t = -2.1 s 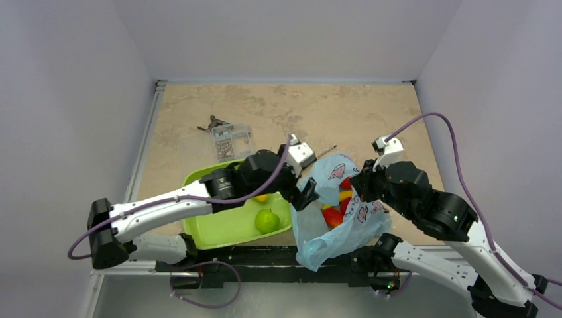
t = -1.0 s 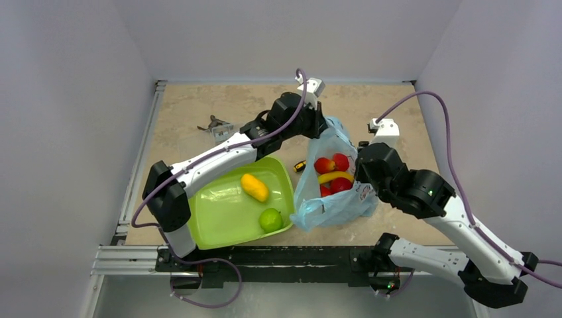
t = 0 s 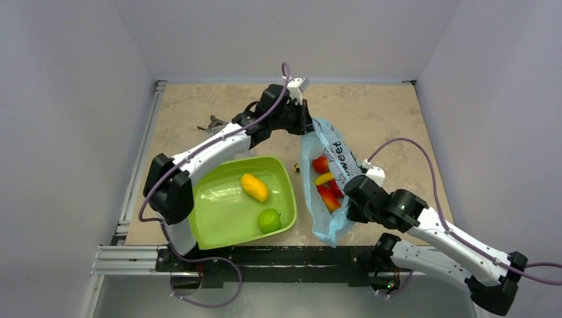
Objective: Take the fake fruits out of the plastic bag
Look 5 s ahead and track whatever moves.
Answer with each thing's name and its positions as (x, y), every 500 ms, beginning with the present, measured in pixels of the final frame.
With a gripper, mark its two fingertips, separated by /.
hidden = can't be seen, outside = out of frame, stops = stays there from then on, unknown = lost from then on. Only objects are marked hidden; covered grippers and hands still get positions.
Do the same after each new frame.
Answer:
glossy red pomegranate: (339, 187) (339, 187) (339, 187) (339, 187) (340, 186) (342, 186) (342, 183) (332, 171) (284, 183) (268, 192) (278, 198)
robot's left gripper: (316, 127)/(316, 127) (287, 134)/(307, 141) (295, 179)/(306, 191) (331, 185)/(338, 191) (332, 183)/(345, 190) (330, 187)/(346, 194) (333, 187)/(345, 193) (323, 178)/(336, 185) (260, 187)/(274, 193) (259, 199)/(273, 203) (259, 197)/(282, 201)

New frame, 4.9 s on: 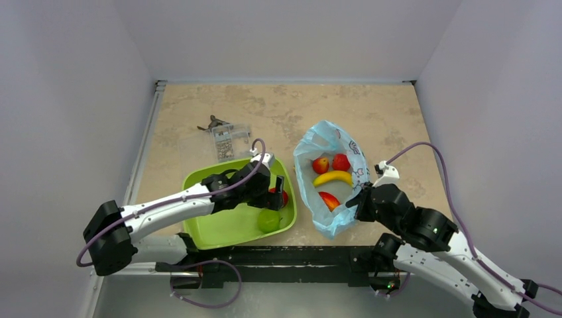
small red-yellow apple: (321, 165) (321, 165) (321, 165) hidden hidden hidden hidden (325, 179) (294, 191) (243, 214) (236, 227)
robot's left gripper: (258, 198)/(282, 203) (280, 190)/(298, 195) (327, 179)/(335, 182) (329, 178)/(336, 181) (323, 163)/(336, 167) (320, 157)/(330, 160) (325, 163)/(330, 165) (340, 167)/(345, 169) (290, 175)/(294, 177) (239, 201)/(244, 202) (230, 212)/(248, 212)

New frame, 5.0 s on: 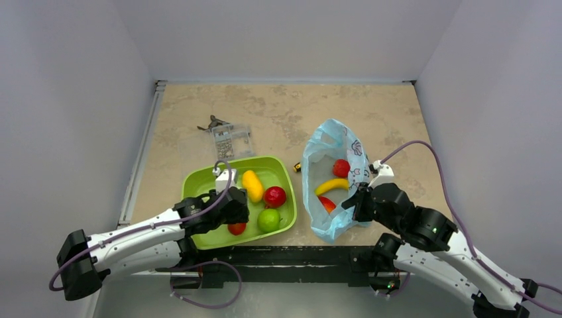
robot's left gripper: (230, 212)/(247, 212) (236, 203)/(259, 201) (297, 181)/(312, 182) (316, 184)/(322, 185) (322, 166)/(334, 171) (325, 184)/(334, 187) (318, 196)/(333, 202) (311, 207)/(330, 218) (316, 203)/(334, 214) (324, 195)/(343, 205) (324, 202)/(337, 209)

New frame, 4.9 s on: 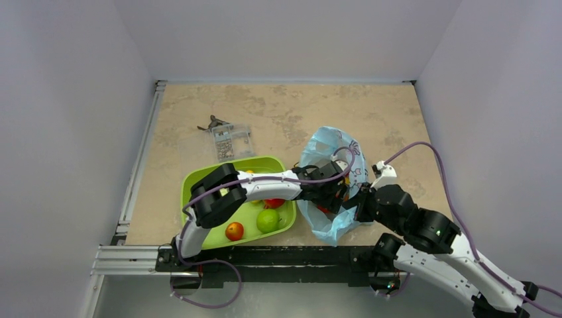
red-orange mango: (328, 203) (335, 190) (338, 176) (309, 172) (242, 190) hidden hidden (226, 212) stops
robot's left gripper: (323, 202)/(338, 210) (324, 195)/(336, 201) (324, 179)/(336, 185) (294, 177)/(306, 184) (231, 201)/(246, 203) (224, 210)/(239, 210) (219, 211)/(245, 211) (238, 198)/(264, 198) (311, 182)/(331, 187) (342, 185)/(354, 189) (329, 167)/(346, 172)

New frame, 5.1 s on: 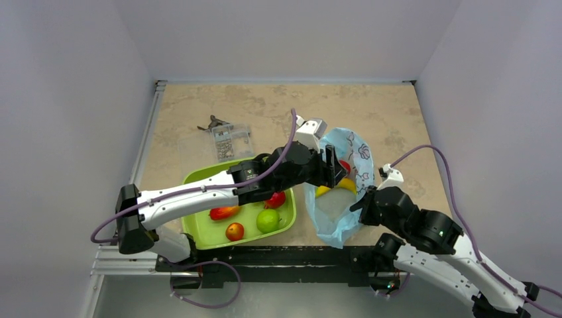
matte red round fruit: (342, 168) hidden (344, 169) (346, 171) hidden hidden (340, 183) (314, 191) (241, 186) (245, 183) (247, 208)
robot's left gripper: (331, 167)/(346, 171) (341, 178)/(349, 179) (336, 172)/(344, 172) (333, 165)/(355, 164) (333, 169)/(347, 170) (334, 161)/(348, 163) (340, 179)/(351, 182) (320, 187)/(328, 193) (239, 187)/(254, 191) (235, 187)/(250, 190) (243, 208)/(257, 209)
robot's right gripper: (352, 208)/(352, 208) (352, 206)/(352, 206) (353, 205)/(353, 205) (353, 204)/(353, 204) (353, 203)/(353, 203) (352, 203)/(352, 203) (352, 203)/(352, 203) (351, 203)/(351, 203) (353, 203)/(353, 203) (362, 195)/(362, 195) (364, 194)/(364, 194)

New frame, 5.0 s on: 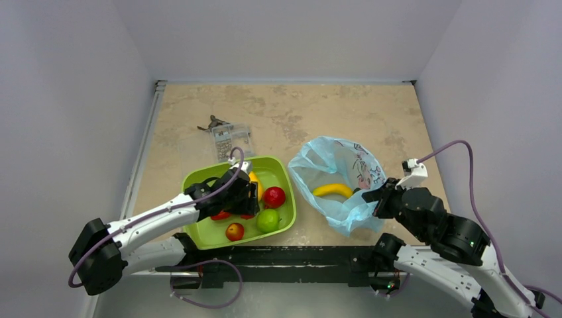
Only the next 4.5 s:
yellow banana: (334, 191) (334, 191) (334, 191) (334, 191) (334, 190) (335, 189) (339, 188) (343, 183) (345, 176) (336, 176)
robot's left gripper: (243, 208)/(257, 209) (242, 202)/(265, 204) (298, 174)/(311, 180) (337, 174)/(343, 177) (325, 182)/(334, 187) (316, 185)/(328, 193) (320, 192)/(325, 195) (325, 190)/(330, 192) (335, 185)/(340, 188) (312, 188)/(316, 191)

